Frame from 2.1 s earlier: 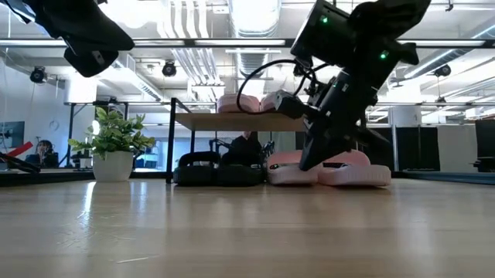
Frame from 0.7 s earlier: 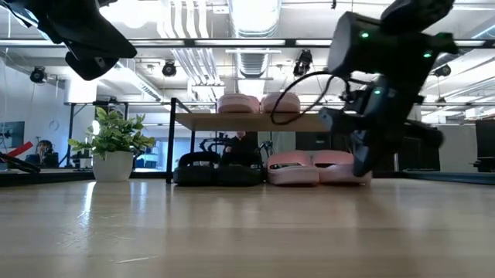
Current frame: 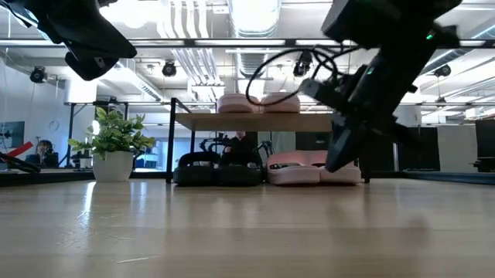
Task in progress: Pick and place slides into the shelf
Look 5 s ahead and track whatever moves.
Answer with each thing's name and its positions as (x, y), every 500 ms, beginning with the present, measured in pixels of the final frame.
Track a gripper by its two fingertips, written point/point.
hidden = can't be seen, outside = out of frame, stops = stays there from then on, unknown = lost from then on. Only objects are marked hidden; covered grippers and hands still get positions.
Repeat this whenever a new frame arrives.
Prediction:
robot's right gripper: (328, 170)/(328, 170) (305, 185)/(305, 185) (279, 168)/(279, 168) (231, 179)/(231, 179) (223, 174)/(223, 174) (193, 171)/(193, 171) (190, 171)/(190, 171) (202, 150)/(202, 150) (289, 181)/(289, 181) (285, 177)/(285, 177) (332, 178)/(332, 178)

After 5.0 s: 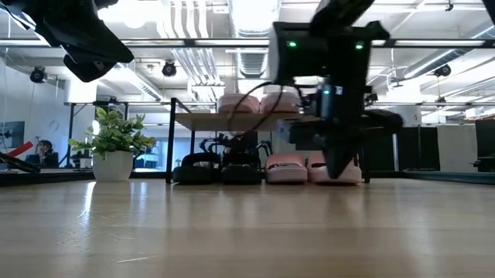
robot's left gripper: (127, 55)/(127, 55) (127, 55)/(127, 55) (127, 55)/(127, 55) outside outside outside (137, 13)/(137, 13) (116, 44)/(116, 44) (115, 54)/(115, 54) (123, 72)/(123, 72) (127, 86)/(127, 86)
robot's right gripper: (332, 178)/(332, 178) (348, 187)/(348, 187) (344, 180)/(344, 180) (304, 59)/(304, 59) outside outside (374, 22)/(374, 22) (374, 58)/(374, 58) (377, 87)/(377, 87) (402, 46)/(401, 46) (405, 68)/(405, 68)

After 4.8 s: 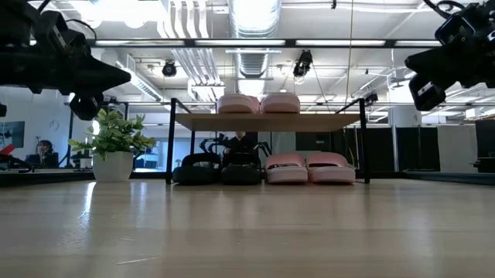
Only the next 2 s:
robot's left gripper: (126, 83)/(126, 83) (127, 90)/(127, 90) (128, 96)/(128, 96) stops

